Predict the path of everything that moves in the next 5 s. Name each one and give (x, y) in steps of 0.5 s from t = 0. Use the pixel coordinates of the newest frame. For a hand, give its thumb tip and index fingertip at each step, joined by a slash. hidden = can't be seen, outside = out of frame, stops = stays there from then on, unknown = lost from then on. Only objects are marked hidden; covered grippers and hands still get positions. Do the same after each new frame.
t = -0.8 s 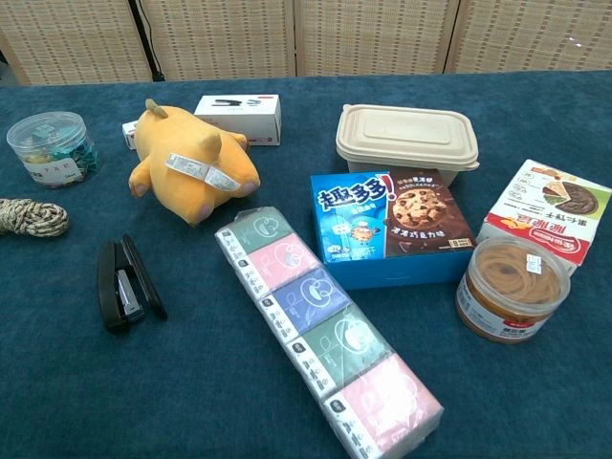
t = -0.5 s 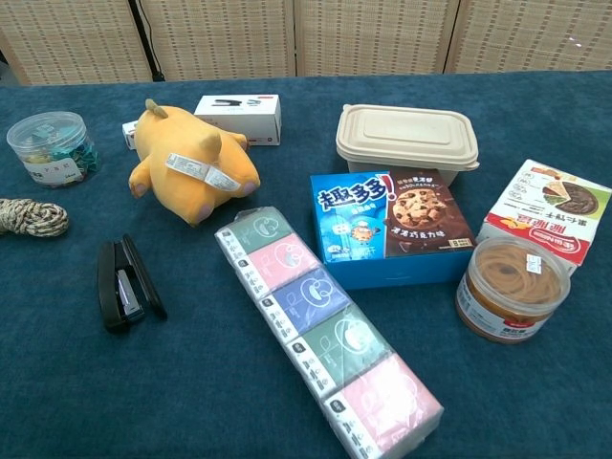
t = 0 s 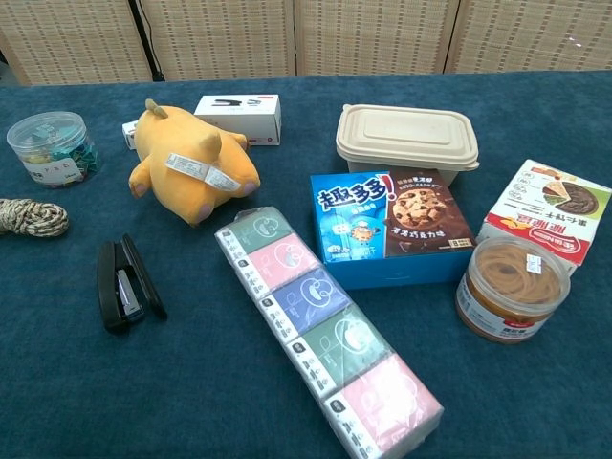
five-fingered robot hand: outside (79, 124)/(115, 26) (183, 140)/(217, 53) (240, 173)/(267, 102) (238, 173)/(256, 111) (225, 159)/(237, 105) (215, 133)/(233, 76) (247, 115)/(285, 54) (304, 123)/(323, 74) (290, 127)/(298, 88) (256, 125)/(258, 95)

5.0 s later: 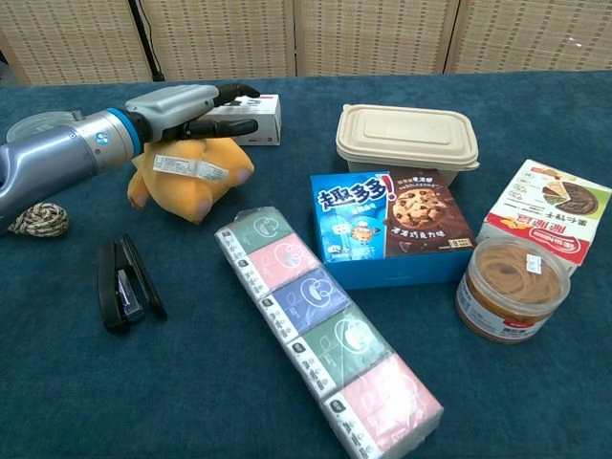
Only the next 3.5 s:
yellow plush toy: (188, 162) (190, 160) (190, 161) (192, 161) (186, 151) (178, 137) (187, 148) (192, 155)
five-fingered robot hand: (256, 125)/(258, 95) (244, 98)/(248, 64) (280, 134)/(309, 82) (288, 157)/(304, 113) (257, 129)/(265, 93) (226, 96)/(228, 66) (179, 34)/(182, 11) (77, 45)/(84, 0)

